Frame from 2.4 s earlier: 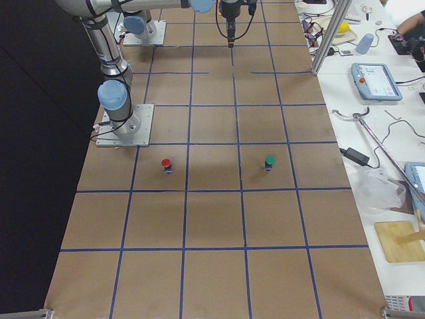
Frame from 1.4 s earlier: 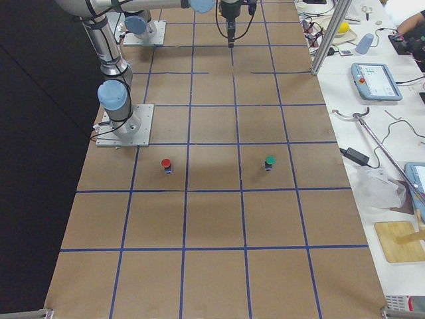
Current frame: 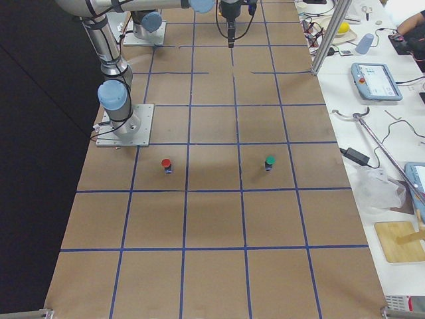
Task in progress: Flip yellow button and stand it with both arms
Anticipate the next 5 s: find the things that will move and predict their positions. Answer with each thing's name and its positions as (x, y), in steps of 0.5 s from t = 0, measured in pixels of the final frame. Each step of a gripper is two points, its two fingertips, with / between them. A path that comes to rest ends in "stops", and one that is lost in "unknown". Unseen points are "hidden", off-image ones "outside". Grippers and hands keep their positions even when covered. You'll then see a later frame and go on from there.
robot's left gripper: outside outside outside outside outside/(219, 3) (226, 2)/(218, 7) (226, 4)/(219, 9) (224, 6)/(220, 9) (226, 5)/(222, 7) (221, 6)/(219, 7) (216, 10)/(215, 8)
robot's right gripper: (231, 34)/(231, 48) (231, 34)/(231, 48) (231, 34)/(231, 48) (231, 34)/(231, 48) (231, 34)/(231, 48) (231, 34)/(231, 48) (231, 34)/(231, 48) (231, 34)/(231, 48) (232, 33)/(232, 46) (232, 28)/(233, 41) (234, 20)/(234, 35)

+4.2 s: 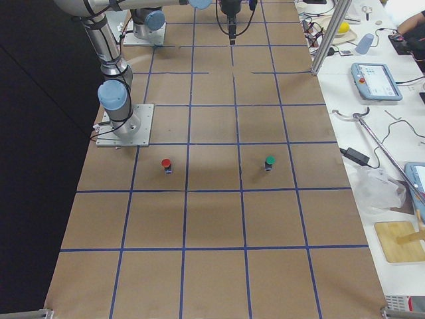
robot's left gripper: (225, 5)/(222, 7) (219, 6)/(217, 6) (215, 12)/(215, 9) (216, 15)/(216, 9) (214, 14)/(214, 7) (215, 14)/(215, 6) (217, 12)/(217, 3) (216, 11)/(216, 2) (214, 11)/(215, 1) (214, 11)/(214, 2) (214, 14)/outside
robot's right gripper: (232, 31)/(233, 44) (232, 26)/(233, 39) (236, 18)/(234, 35) (234, 8)/(226, 28) outside/(210, 15) outside/(193, 17) (216, 5)/(204, 24) (222, 4)/(211, 23) (223, 2)/(212, 21) (221, 6)/(215, 16) (221, 6)/(216, 15)

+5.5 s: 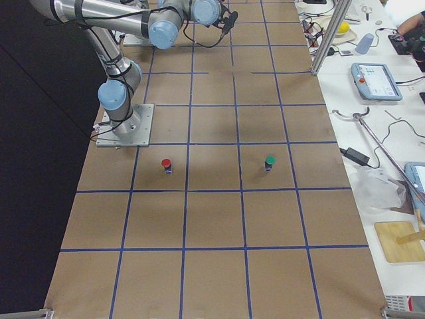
yellow push button: hidden hidden hidden (189, 66) (190, 73) (193, 87) (200, 107) (207, 128) (210, 149) (211, 155) (211, 159)
robot's left gripper: (215, 13)/outside (214, 10)/outside (214, 14)/(215, 6) (219, 6)/(220, 8) (224, 1)/(225, 9) (227, 1)/(228, 9) (226, 3)/(229, 10) (227, 3)/(230, 10) (229, 1)/(232, 8) stops
robot's right gripper: (221, 6)/(216, 14) (224, 14)/(220, 23) (210, 32)/(210, 41) (192, 54)/(196, 61) (188, 68)/(196, 72) (191, 78)/(199, 80) (193, 97)/(202, 98) (200, 121)/(209, 118) (204, 143)/(211, 139) (208, 159)/(215, 153) (207, 159)/(213, 154)

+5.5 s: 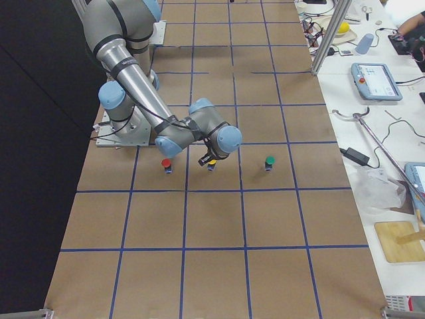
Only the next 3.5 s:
robot's right gripper: (204, 161)/(217, 152) (205, 151)/(223, 144) (210, 119)/(231, 116) (219, 77)/(239, 79) (231, 48)/(249, 55) (234, 32)/(244, 45) (227, 27)/(228, 42) (227, 29)/(226, 42)

